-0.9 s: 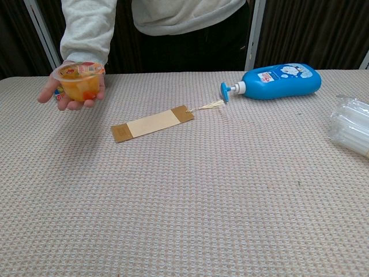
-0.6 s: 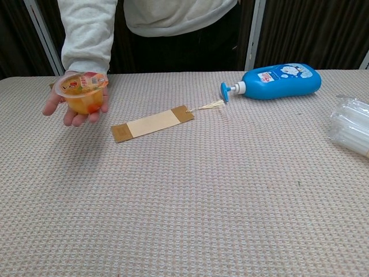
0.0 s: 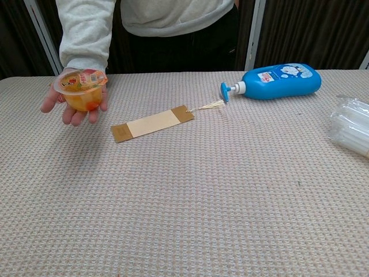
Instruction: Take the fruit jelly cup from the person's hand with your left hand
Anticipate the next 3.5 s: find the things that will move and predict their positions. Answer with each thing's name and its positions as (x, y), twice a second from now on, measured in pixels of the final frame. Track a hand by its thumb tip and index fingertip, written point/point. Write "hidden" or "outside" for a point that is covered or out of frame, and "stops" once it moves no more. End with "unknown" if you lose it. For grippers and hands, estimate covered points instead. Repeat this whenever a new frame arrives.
fruit jelly cup: (81, 89) (78, 88) (78, 85) (80, 82) (72, 78) (30, 105) (20, 144) (41, 176)
robot hand: outside (7, 113)/(45, 44) (67, 107)/(97, 58) (86, 104)/(104, 65) (87, 97)/(97, 64) (40, 130)/(57, 97) (28, 169)/(48, 138) (30, 195)/(63, 143)
person's hand: (44, 111)/(66, 123) (42, 109)/(62, 123) (39, 108)/(61, 118) (39, 107)/(63, 114) (40, 106)/(66, 113) (46, 102)/(73, 115) (45, 99)/(73, 113) (43, 96)/(71, 109)

